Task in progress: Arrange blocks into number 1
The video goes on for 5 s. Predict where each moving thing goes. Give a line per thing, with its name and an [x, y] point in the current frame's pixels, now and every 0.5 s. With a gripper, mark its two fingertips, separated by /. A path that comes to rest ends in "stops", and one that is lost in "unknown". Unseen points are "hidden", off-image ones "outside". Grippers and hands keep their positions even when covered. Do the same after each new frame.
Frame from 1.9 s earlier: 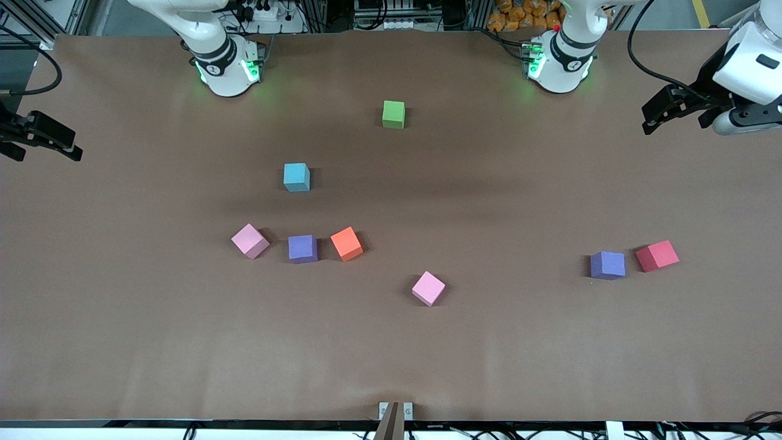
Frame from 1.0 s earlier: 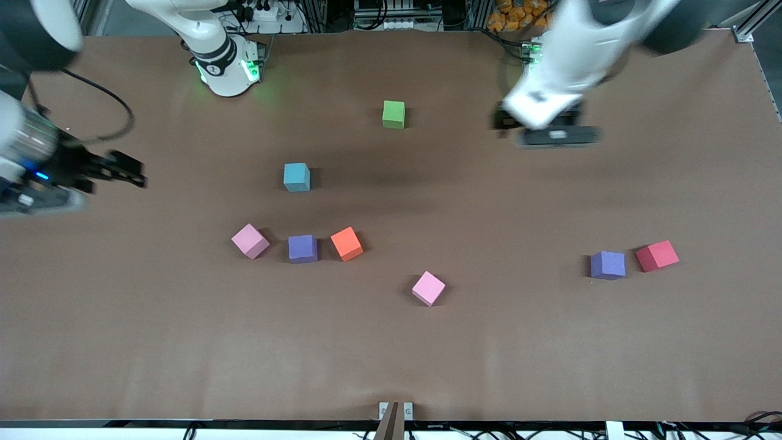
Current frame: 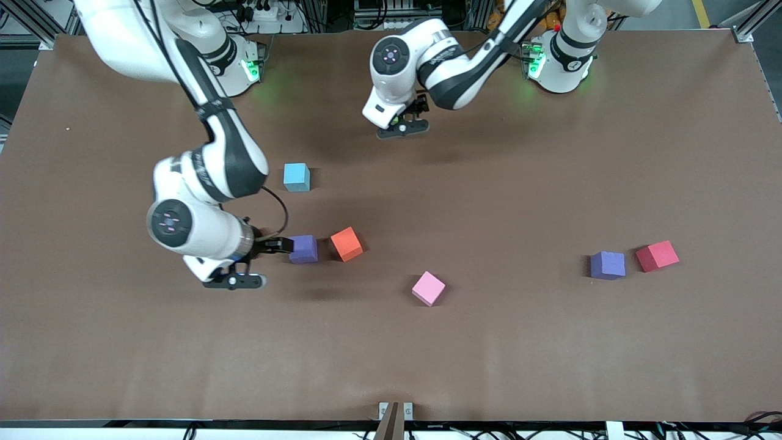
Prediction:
green cube: hidden [393, 114] [393, 114] [397, 133] [402, 155] [404, 176] [391, 188] [385, 197] [390, 193] stops
purple cube: [302, 248] [302, 248] [302, 248] [300, 250] [298, 251] [296, 252] [293, 244] [295, 237] [297, 233] [301, 229] [304, 226]
robot's left gripper: [382, 120]/[414, 114] [375, 108]/[404, 105] [376, 108]/[405, 107] [381, 112]/[405, 112] [385, 129]/[402, 129] [396, 176]/[414, 175] [375, 194]/[393, 194] [375, 192]/[393, 193] [378, 193]/[396, 193] [382, 186]/[401, 185] [372, 188]/[404, 184]
robot's right gripper: [252, 250]/[287, 250] [274, 252]/[307, 252] [284, 252]/[316, 251] [280, 255]/[313, 252] [288, 256]/[314, 253] [283, 260]/[303, 258] [279, 247]/[300, 248] [283, 241]/[304, 242] [287, 236]/[308, 237] stops

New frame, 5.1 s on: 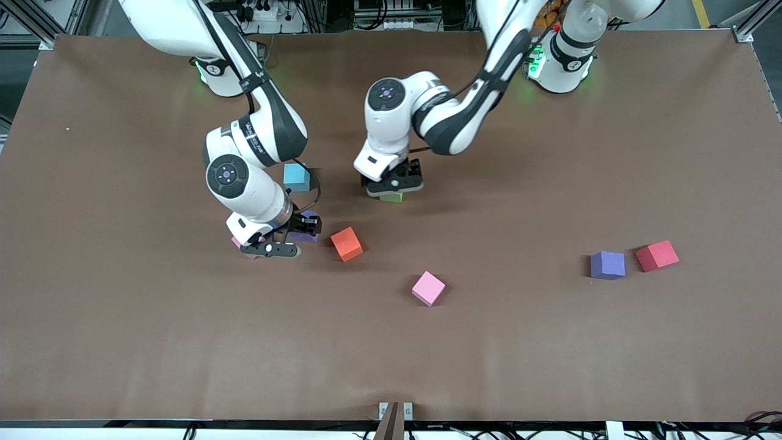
purple cube: [304, 226] [331, 213] hidden hidden hidden hidden hidden [390, 199] stops
robot's left gripper: [374, 191]/[407, 186] [421, 238]/[455, 227] [446, 270]/[478, 259] [442, 278]/[474, 267] [434, 289]/[463, 274] [423, 291]/[448, 270] [422, 291]/[446, 271] [420, 295]/[443, 274] [418, 299]/[439, 278] stops
robot's right gripper: [292, 231]/[313, 233] [321, 215]/[342, 215] [354, 205]/[375, 205] [366, 217]/[386, 218] [375, 213]/[395, 213] [376, 205]/[396, 205] [373, 202]/[401, 202] [352, 201]/[384, 202] [308, 228]/[341, 228] [290, 247]/[323, 242] [316, 244]/[347, 236]

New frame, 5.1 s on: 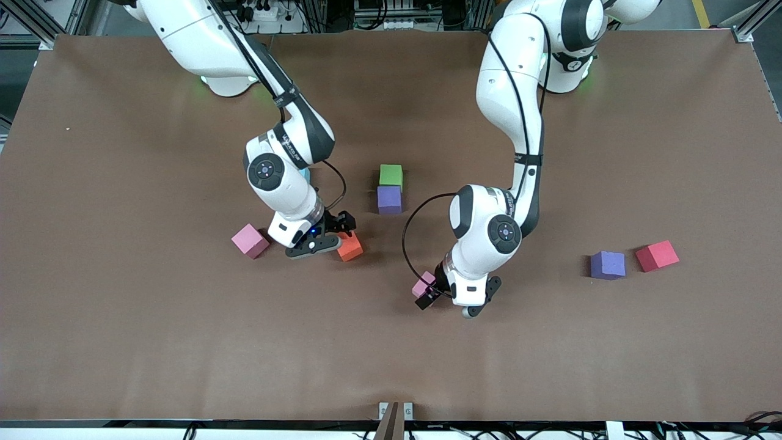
pink cube: [428, 288] [426, 290] [418, 275] [405, 252] hidden hidden hidden hidden hidden hidden hidden
orange cube: [347, 243] [347, 243] [348, 244] [344, 249] [328, 222] [343, 183] [356, 156] [366, 145] [373, 143] stops
robot's left gripper: [419, 304]/[438, 282] [418, 303]/[436, 282] [412, 289]/[426, 275] [397, 259]/[413, 248] [388, 245]/[406, 240] [388, 237]/[407, 236] [384, 232]/[403, 233] [381, 229]/[399, 230] [379, 229]/[397, 230] [376, 225]/[394, 226] [376, 224]/[394, 225]
robot's right gripper: [317, 243]/[348, 235] [327, 244]/[357, 234] [332, 246]/[361, 235] [332, 249]/[350, 242] [315, 224]/[334, 217] [331, 178]/[351, 175] [345, 152]/[364, 150] [358, 134]/[377, 132] [363, 141]/[381, 139] [369, 138]/[387, 137] [369, 138]/[387, 137]

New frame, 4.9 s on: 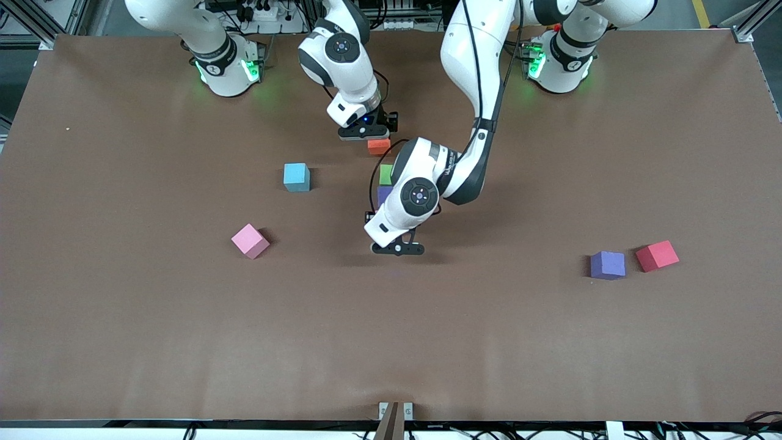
orange cube: [379, 142] [379, 143] [382, 147] [388, 160] stops
purple cube: [607, 265] [607, 265] [607, 265] [607, 265] [607, 265] [607, 265] [607, 265] [607, 265] [598, 267] [563, 262] [506, 249]
robot's left gripper: [376, 224]/[394, 225] [374, 223]/[397, 224] [389, 237]/[423, 237] [453, 245]/[490, 241] [549, 257]/[586, 255] [605, 259]/[641, 263] [599, 263]/[634, 268] [596, 264]/[630, 269] [599, 266]/[619, 271] [554, 266]/[574, 272] [488, 272]/[508, 273]
robot's right gripper: [369, 138]/[387, 137] [369, 138]/[387, 138] [372, 141]/[390, 141] [378, 158]/[397, 157] [382, 159]/[400, 157] [384, 160]/[403, 159] [385, 164]/[404, 163] [371, 171]/[402, 171] [314, 193]/[347, 193] [248, 220]/[283, 220] [170, 205]/[214, 203]

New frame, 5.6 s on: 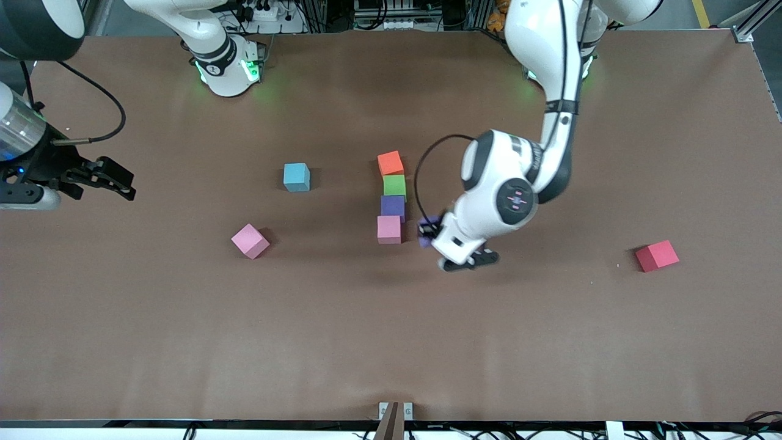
purple cube: [433, 233] [398, 166] hidden hidden hidden hidden hidden hidden hidden hidden hidden
robot's left gripper: [420, 233]/[440, 230] [391, 168]/[411, 162] [378, 129]/[396, 122] [381, 118]/[398, 112] [380, 126]/[397, 121] [377, 135]/[394, 130] [378, 137]/[395, 134] [378, 142]/[395, 139] [378, 144]/[396, 142] stops
robot's right gripper: [82, 195]/[131, 196] [53, 185]/[103, 188] [47, 185]/[98, 188] [48, 185]/[98, 188] [43, 184]/[93, 188] [38, 176]/[89, 178] stops

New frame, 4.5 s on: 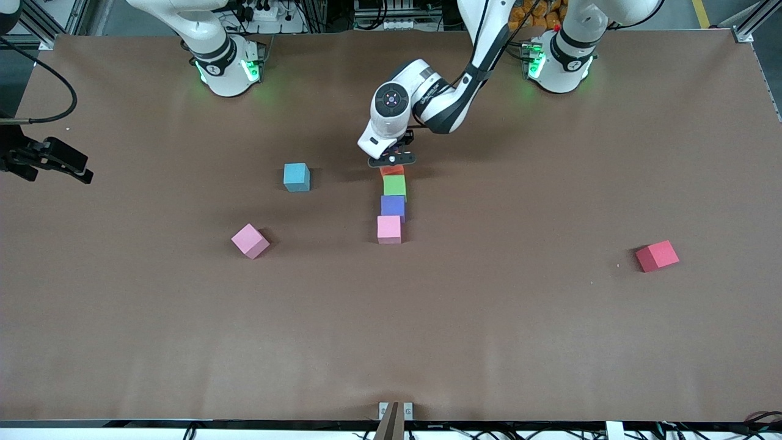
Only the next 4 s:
robot's left gripper: [377, 147]/[394, 145] [378, 151]/[396, 148] [377, 152]/[398, 149] [362, 152]/[393, 146] [427, 178]/[463, 166] [561, 198]/[599, 181] [642, 178]/[686, 167] [674, 144]/[722, 135] [646, 141]/[695, 135]
robot's right gripper: [38, 177]/[89, 179] [38, 177]/[89, 179] [36, 177]/[88, 179] [36, 177]/[87, 179] [30, 174]/[82, 176] [17, 156]/[71, 159] [16, 145]/[71, 145] stops

